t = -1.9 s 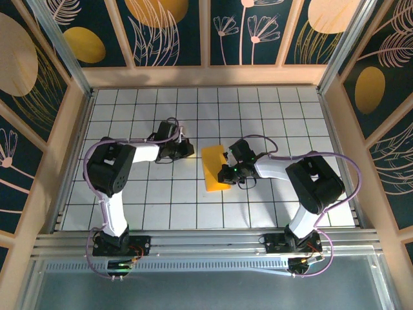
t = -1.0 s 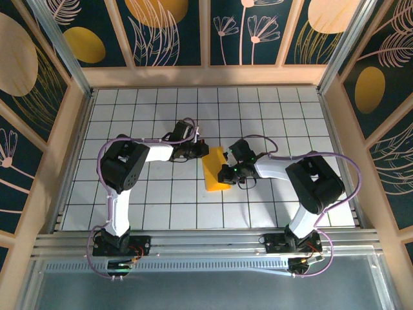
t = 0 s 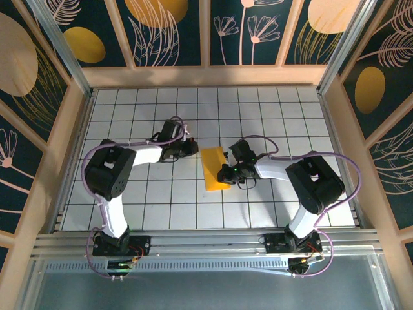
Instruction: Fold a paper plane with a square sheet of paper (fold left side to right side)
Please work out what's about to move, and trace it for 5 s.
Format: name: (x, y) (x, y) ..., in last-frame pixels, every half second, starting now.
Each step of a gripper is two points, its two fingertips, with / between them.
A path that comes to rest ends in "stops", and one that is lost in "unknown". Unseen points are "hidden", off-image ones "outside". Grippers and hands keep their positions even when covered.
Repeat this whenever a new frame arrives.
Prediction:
robot's left gripper: (198, 149)/(198, 149) (206, 168)/(206, 168) (206, 168)/(206, 168) (207, 167)/(207, 167) (207, 167)/(207, 167) (207, 167)/(207, 167) (207, 167)/(207, 167) (207, 167)/(207, 167) (207, 167)/(207, 167) (205, 161)/(213, 163) (217, 178)/(227, 186)
robot's right gripper: (219, 182)/(219, 182) (219, 182)/(219, 182) (218, 177)/(224, 178) (230, 182)/(236, 185) (226, 184)/(231, 186) (225, 183)/(229, 185) (223, 177)/(227, 179) (222, 166)/(225, 168) (224, 165)/(224, 166) stops

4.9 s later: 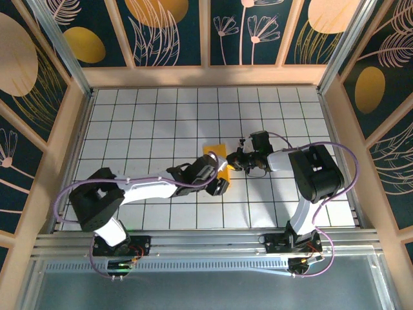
robot's left gripper: (215, 177)/(225, 184) (219, 173)/(230, 183) (223, 177)/(227, 181) (226, 179)/(226, 179) (223, 174)/(223, 174) (223, 174)/(223, 174) (217, 172)/(217, 172) (212, 172)/(212, 172) stops
robot's right gripper: (224, 163)/(224, 164) (224, 163)/(224, 164) (224, 164)/(224, 164) (226, 159)/(228, 161) (241, 163)/(241, 163) (227, 185)/(227, 185) stops

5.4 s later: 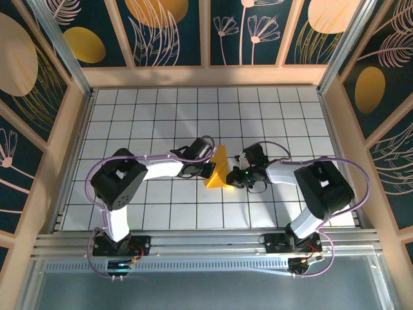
robot's left gripper: (210, 170)/(210, 170) (212, 169)/(212, 169) (212, 169)/(212, 169) (212, 169)/(212, 169) (212, 169)/(212, 169) (208, 167)/(212, 168) (211, 166)/(212, 167) (215, 180)/(215, 180) (214, 183)/(214, 183) stops
robot's right gripper: (226, 184)/(226, 184) (227, 182)/(227, 182) (222, 168)/(222, 168) stops

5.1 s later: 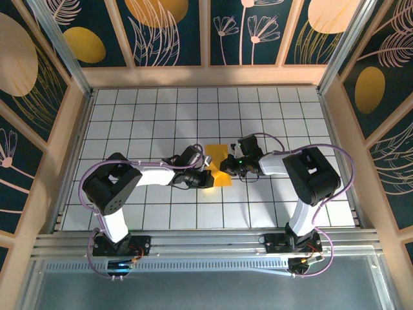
robot's right gripper: (220, 170)/(220, 170) (220, 170)/(220, 170) (219, 170)/(220, 170) (219, 170)/(219, 170) (219, 170)/(219, 170) (217, 170)/(217, 170) (214, 175)/(214, 175) (217, 172)/(217, 172) (231, 161)/(231, 161) (224, 159)/(224, 159) (220, 166)/(220, 166)

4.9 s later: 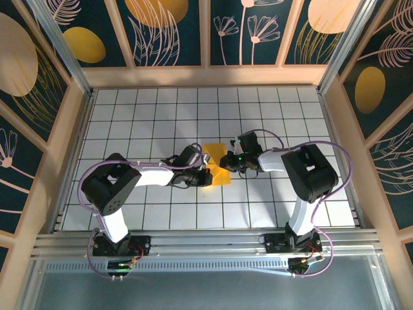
robot's left gripper: (211, 181)/(211, 181) (217, 175)/(217, 175) (218, 175)/(218, 175) (218, 176)/(218, 176) (215, 179)/(215, 179) (213, 183)/(213, 183) (209, 187)/(209, 187) (198, 181)/(200, 181) (196, 162)/(203, 161) (203, 165)/(207, 164) (207, 166)/(207, 165)
robot's right gripper: (220, 166)/(220, 166) (220, 166)/(220, 166) (220, 166)/(220, 166) (220, 166)/(220, 166) (220, 166)/(220, 166) (220, 167)/(220, 167) (220, 167)/(220, 167) (219, 164)/(220, 164) (224, 140)/(233, 144) (233, 142)/(241, 148) (232, 142)/(241, 148)

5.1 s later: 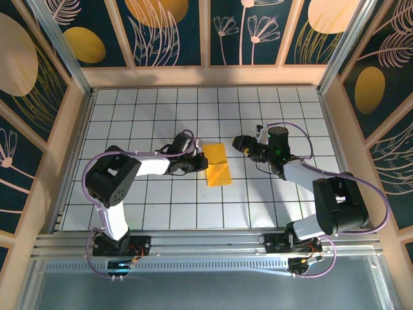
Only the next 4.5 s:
orange paper sheet: (216, 165) (215, 164) (213, 163) (213, 163) (212, 163) (216, 151) (221, 137) (217, 127) (214, 116) (215, 117)
robot's left gripper: (207, 165)/(207, 165) (206, 159)/(206, 159) (206, 159)/(206, 159) (206, 159)/(206, 159) (204, 161)/(204, 161) (197, 160)/(203, 158) (174, 138)/(191, 132) (189, 123)/(199, 124) (207, 128)/(210, 130) (208, 128)/(209, 129)
robot's right gripper: (232, 142)/(240, 148) (224, 155)/(231, 159) (217, 159)/(223, 164) (214, 158)/(220, 162) (215, 159)/(219, 162) (216, 159)/(216, 159) (227, 135)/(227, 135) (230, 116)/(230, 116) (223, 117)/(223, 117) (223, 118)/(223, 118)

